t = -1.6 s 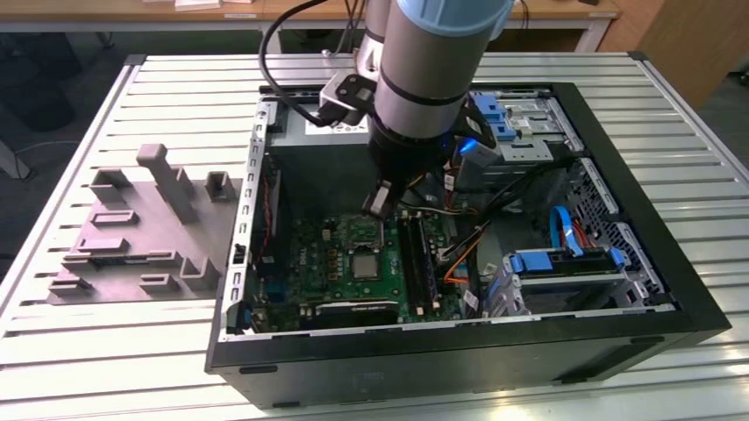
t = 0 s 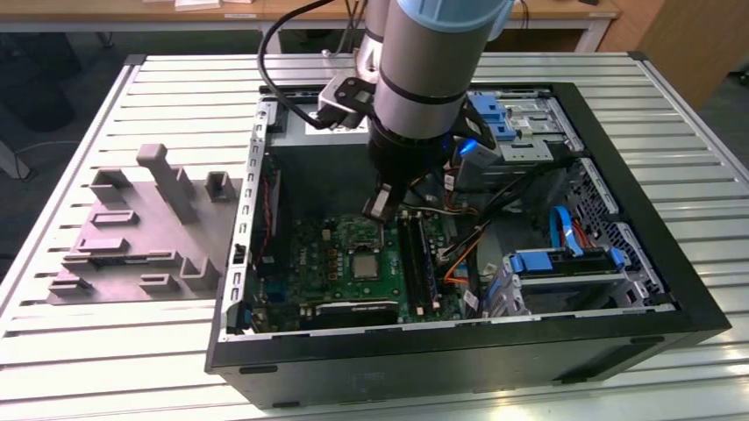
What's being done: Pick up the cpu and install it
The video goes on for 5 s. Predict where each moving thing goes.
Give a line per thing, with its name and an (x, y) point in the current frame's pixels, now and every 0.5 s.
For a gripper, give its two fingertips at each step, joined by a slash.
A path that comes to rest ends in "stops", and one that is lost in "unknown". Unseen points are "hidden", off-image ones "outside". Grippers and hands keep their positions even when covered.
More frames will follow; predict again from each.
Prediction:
metal CPU socket load plate: (364, 233) (364, 235) (364, 236) (364, 238) (364, 243) (365, 259) (365, 266) stops

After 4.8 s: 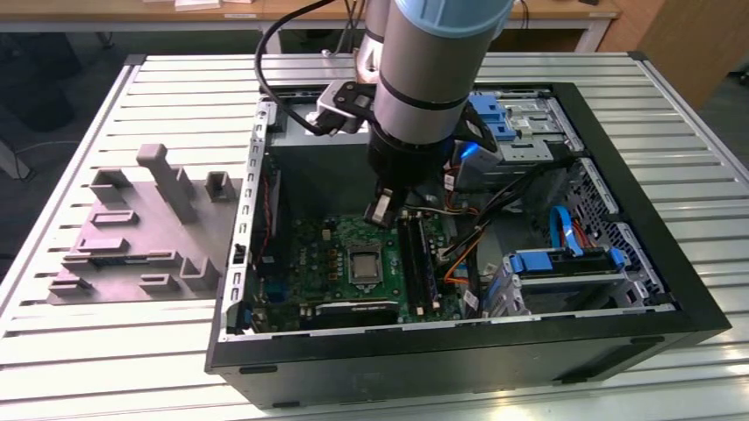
gripper: (390, 226)/(390, 226) (393, 224)/(393, 224) (394, 224)/(394, 224) (395, 222)/(395, 223) (397, 219)/(397, 220) (399, 217)/(399, 217) stops

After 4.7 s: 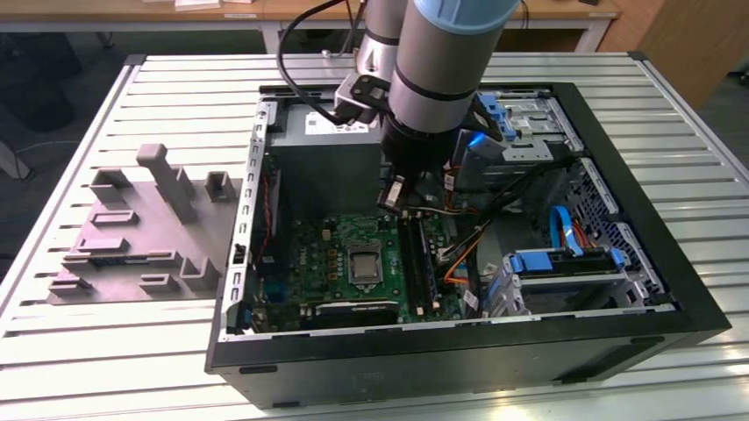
gripper: (399, 212)/(399, 213) (398, 213)/(398, 214) (398, 217)/(397, 217) (397, 220)/(397, 220) (398, 220)/(398, 221) (398, 220)/(398, 221) (397, 222)/(397, 222) (396, 226)/(396, 226) stops

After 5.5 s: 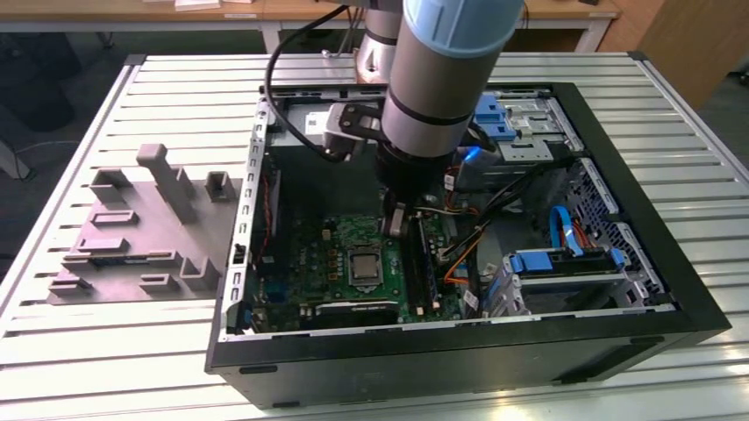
metal socket locking lever: (383, 235) (383, 237) (383, 238) (383, 240) (383, 241) (383, 243) (383, 244) (383, 246) (384, 248) stops
gripper: (394, 236)/(394, 236) (394, 239)/(394, 240) (394, 242)/(394, 243) (393, 246)/(393, 247) (393, 250)/(393, 251) (393, 253)/(393, 253) (396, 254)/(396, 254) (396, 256)/(396, 257) (396, 261)/(396, 261) (397, 264)/(397, 265) (397, 267)/(397, 267)

